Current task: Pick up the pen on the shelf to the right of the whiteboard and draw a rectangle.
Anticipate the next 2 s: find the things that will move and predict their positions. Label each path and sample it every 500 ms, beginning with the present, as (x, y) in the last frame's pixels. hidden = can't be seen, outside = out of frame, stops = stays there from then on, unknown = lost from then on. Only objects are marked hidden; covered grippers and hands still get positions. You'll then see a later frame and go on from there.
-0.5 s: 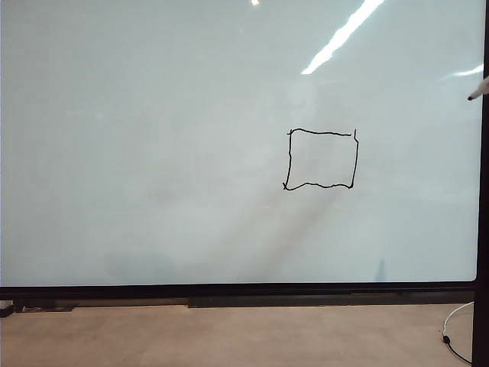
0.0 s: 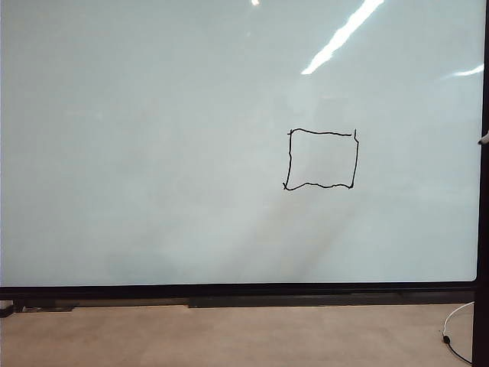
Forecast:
white marker pen with black tip: (484, 139) (479, 155) hidden hidden hidden

